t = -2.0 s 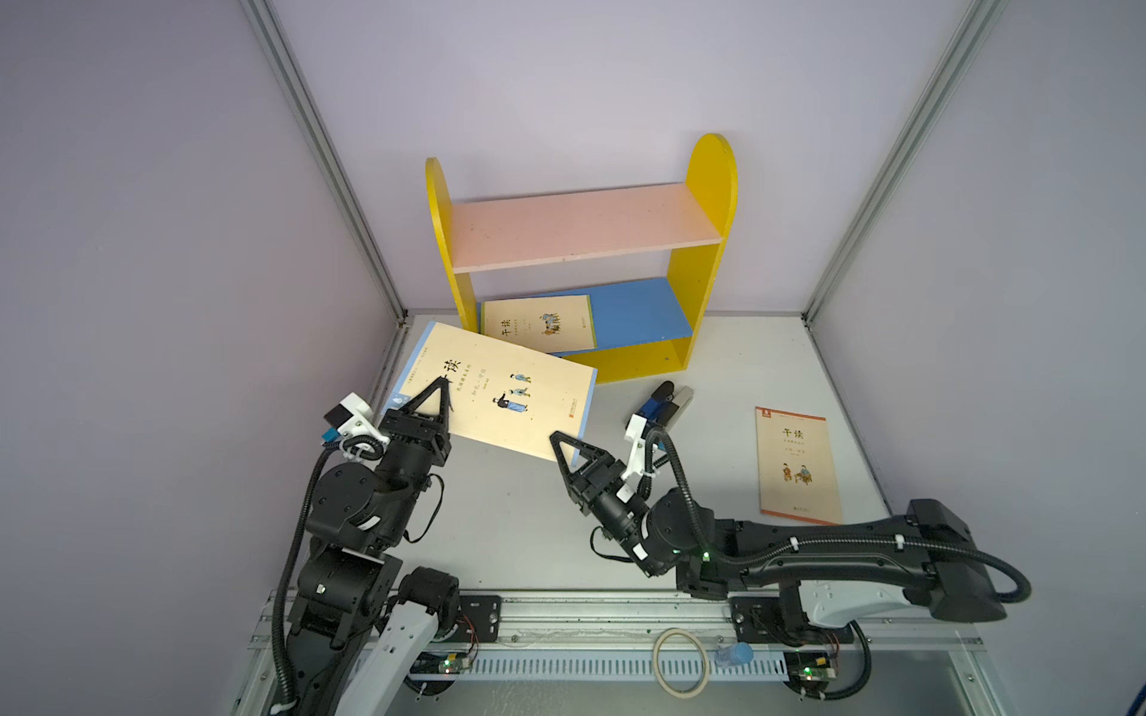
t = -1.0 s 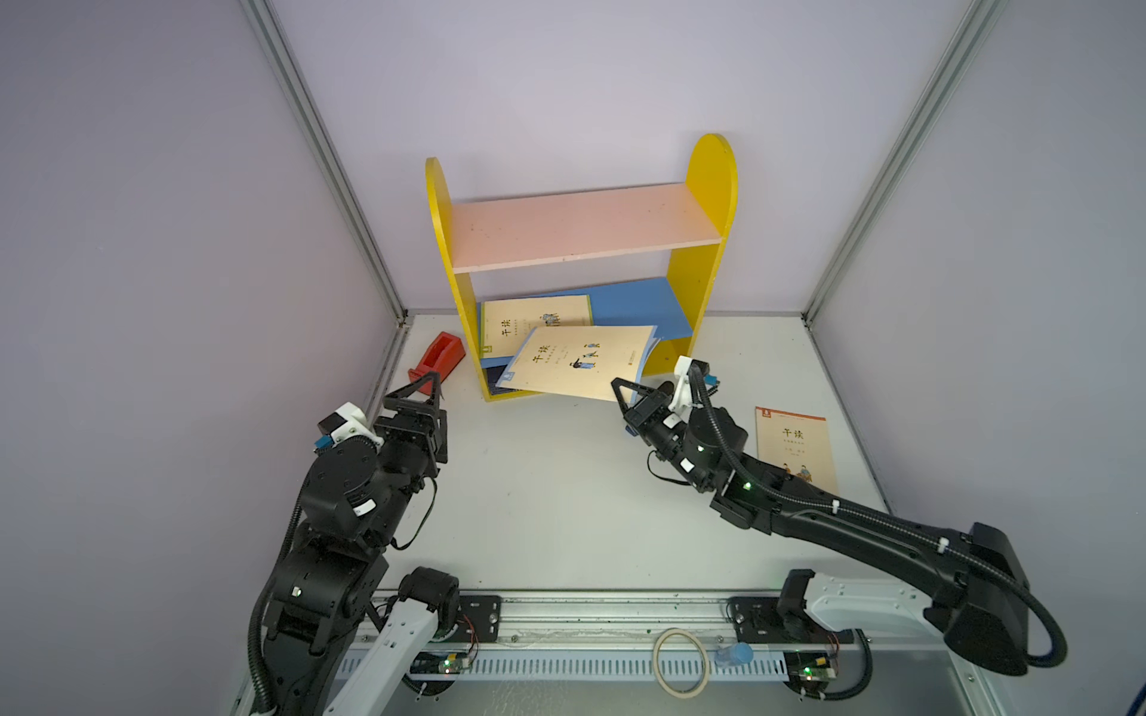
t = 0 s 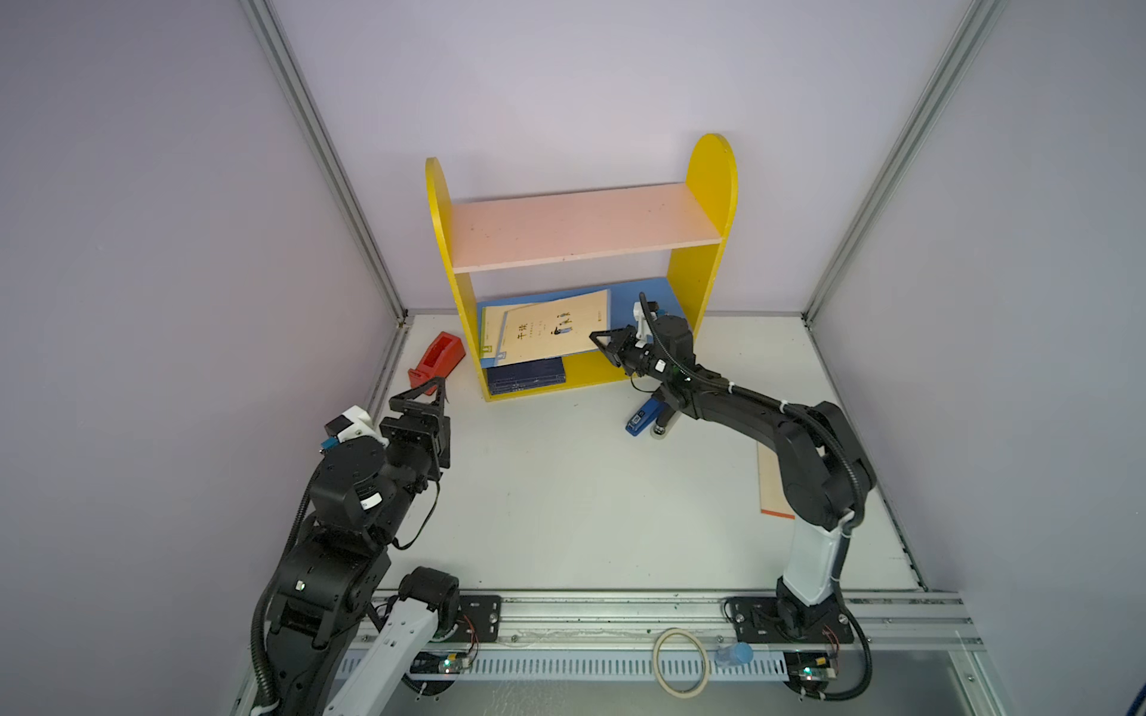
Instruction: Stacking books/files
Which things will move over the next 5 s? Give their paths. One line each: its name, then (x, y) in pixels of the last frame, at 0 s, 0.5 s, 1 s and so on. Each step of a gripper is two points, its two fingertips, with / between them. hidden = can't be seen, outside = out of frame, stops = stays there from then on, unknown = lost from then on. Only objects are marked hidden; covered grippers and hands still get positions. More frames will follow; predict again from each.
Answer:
robot's right gripper: (591, 335)/(591, 336) (587, 333)/(588, 334) (582, 330)/(583, 331) (580, 330)/(580, 331) (580, 325)/(588, 333) (599, 323)/(611, 332) (583, 312)/(593, 320) (577, 308)/(588, 316) (572, 308)/(582, 314) (577, 314)/(590, 321) (588, 326)/(601, 334)

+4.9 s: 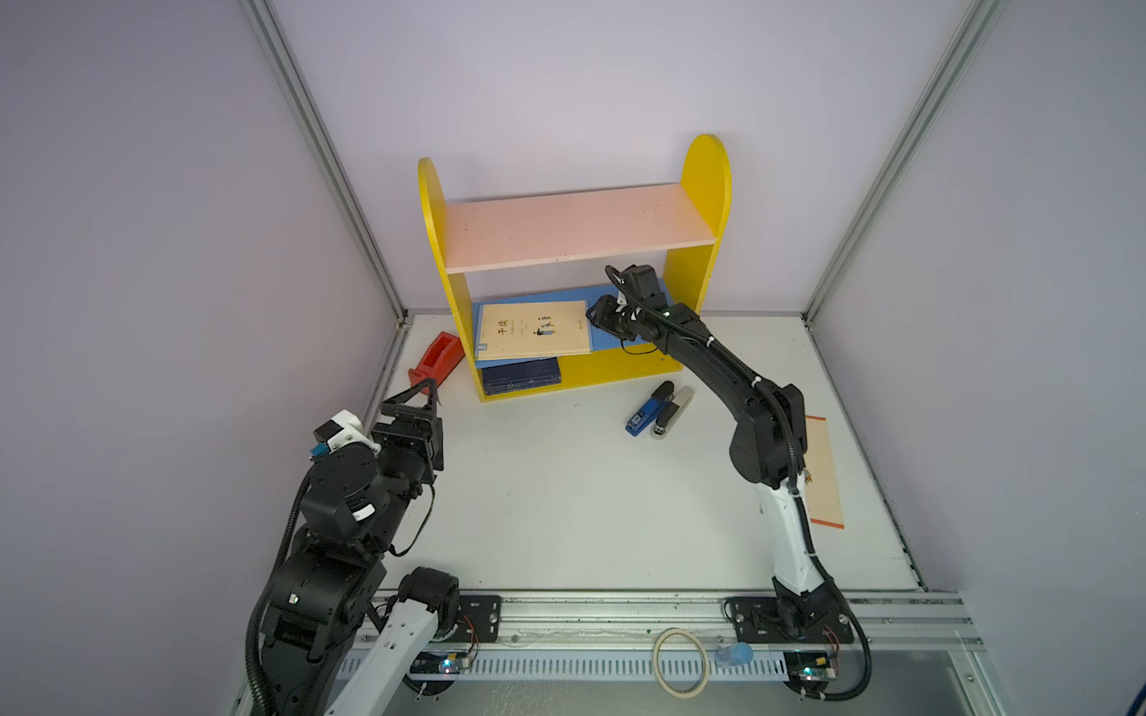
robot's left gripper: (438, 417)/(432, 379) (439, 417)/(433, 379) (441, 416)/(436, 379) (440, 417)/(433, 380) (439, 418)/(433, 380) (439, 418)/(433, 380) (437, 418)/(431, 380) (437, 417)/(431, 380) (440, 416)/(435, 378) (453, 412)/(450, 374) (592, 456)/(624, 435)
robot's right gripper: (587, 313)/(602, 321) (593, 338)/(605, 346) (580, 362)/(582, 364) (577, 357)/(579, 357) (569, 350)/(570, 351) (604, 334)/(611, 340) (590, 321)/(598, 328) (576, 316)/(584, 323) (622, 325)/(637, 333) (752, 407)/(773, 421) (802, 446)/(830, 482)

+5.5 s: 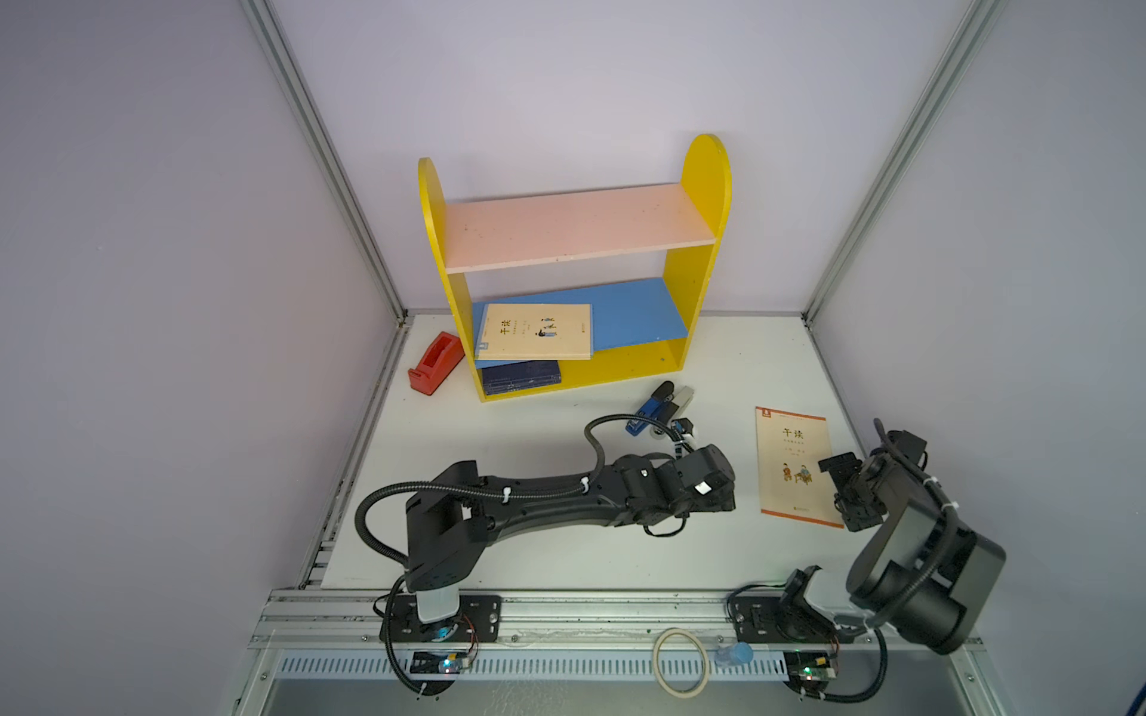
cream book with orange edges: (797, 465) (785, 459) (764, 447) (759, 444) (745, 446) (743, 447) (752, 442) (704, 426) (624, 410) (544, 394) (523, 392)
robot's left gripper: (685, 484)/(729, 482) (686, 495)/(727, 492) (677, 483)/(714, 479) (709, 473)/(744, 472) (719, 486)/(746, 481) (728, 479)/(742, 475) (746, 478)/(748, 478) (697, 475)/(699, 475) (612, 449)/(614, 449) (575, 443)/(577, 443) (558, 442)/(559, 441)
robot's right gripper: (824, 472)/(844, 515) (809, 446)/(830, 486) (774, 436)/(797, 470) (771, 435)/(792, 467) (767, 432)/(783, 459) (765, 437)/(780, 464) (774, 429)/(796, 465) (770, 417)/(781, 447) (746, 417)/(747, 444) (662, 437)/(670, 460) (597, 440)/(604, 459)

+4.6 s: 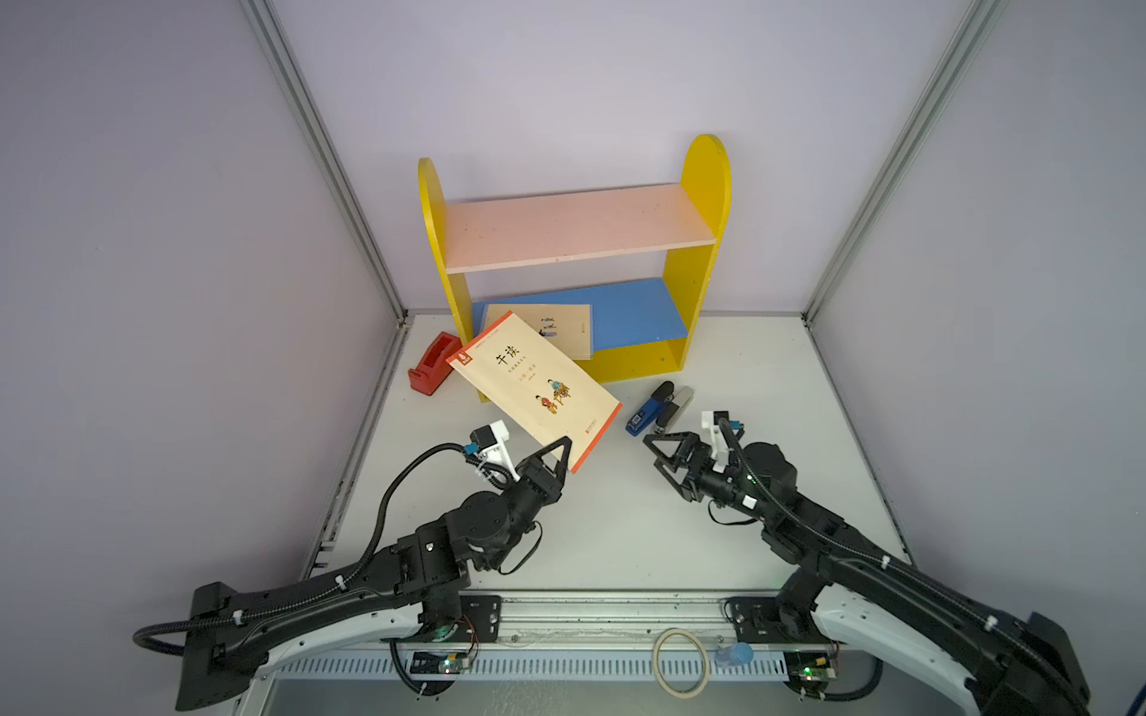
cream book with orange edges: (534, 388) (526, 393) (544, 398) (558, 403) (573, 409) (588, 420) (589, 418) (569, 412) (546, 408) (550, 396) (573, 345)
robot's left gripper: (567, 440)/(568, 439) (557, 443)/(558, 442) (571, 450)/(572, 449) (582, 452)/(583, 451) (560, 450)/(574, 439) (544, 432)/(553, 420) (552, 421)/(553, 420) (533, 422)/(534, 421) (514, 422)/(514, 421) (514, 430)/(517, 421) (458, 421)/(467, 395)
robot's right gripper: (645, 439)/(655, 462) (594, 435)/(600, 453) (574, 426)/(577, 442) (588, 428)/(588, 429) (602, 433)/(602, 434) (620, 447)/(620, 448) (622, 447)/(623, 451) (591, 460)/(594, 465) (593, 445)/(595, 450) (600, 433)/(600, 433) (615, 371)/(615, 372)

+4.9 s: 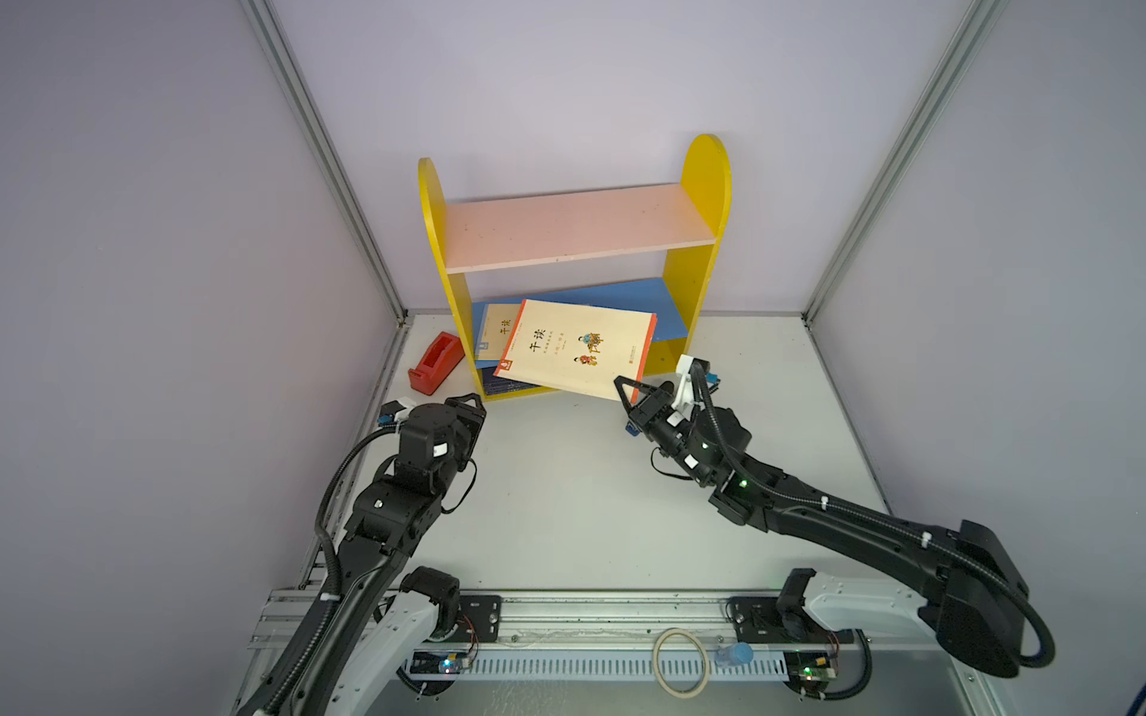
cream book with orange edges: (575, 349) (567, 327) (544, 313) (535, 324) stops
robot's right gripper: (617, 380)/(617, 381) (607, 340)/(607, 341) (584, 322)/(584, 323) (574, 334)/(574, 335) (579, 327)/(588, 337) (597, 347)/(607, 354) (590, 340)/(594, 343) (588, 345)/(593, 349) (591, 381)/(596, 383) (574, 359)/(578, 361) (568, 356)/(572, 358)

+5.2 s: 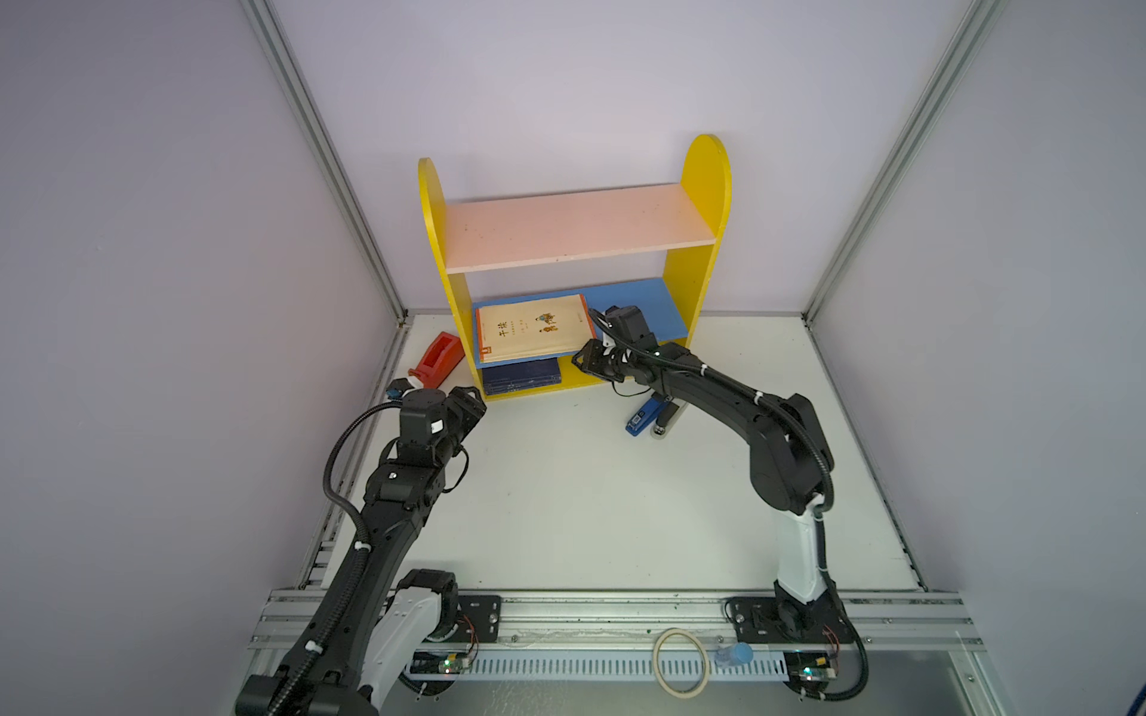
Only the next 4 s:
robot's left gripper: (456, 413)/(475, 390) (458, 413)/(476, 390) (458, 414)/(477, 390) (459, 414)/(477, 391) (456, 415)/(476, 390) (439, 413)/(481, 384) (403, 430)/(448, 410) (405, 420)/(451, 405) (440, 418)/(481, 415)
robot's right gripper: (574, 358)/(585, 363) (600, 323)/(615, 333) (579, 313)/(590, 322) (577, 315)/(586, 323) (602, 304)/(616, 312) (701, 366)/(745, 378) (748, 404)/(792, 412) (733, 400)/(777, 402) (738, 397)/(783, 402)

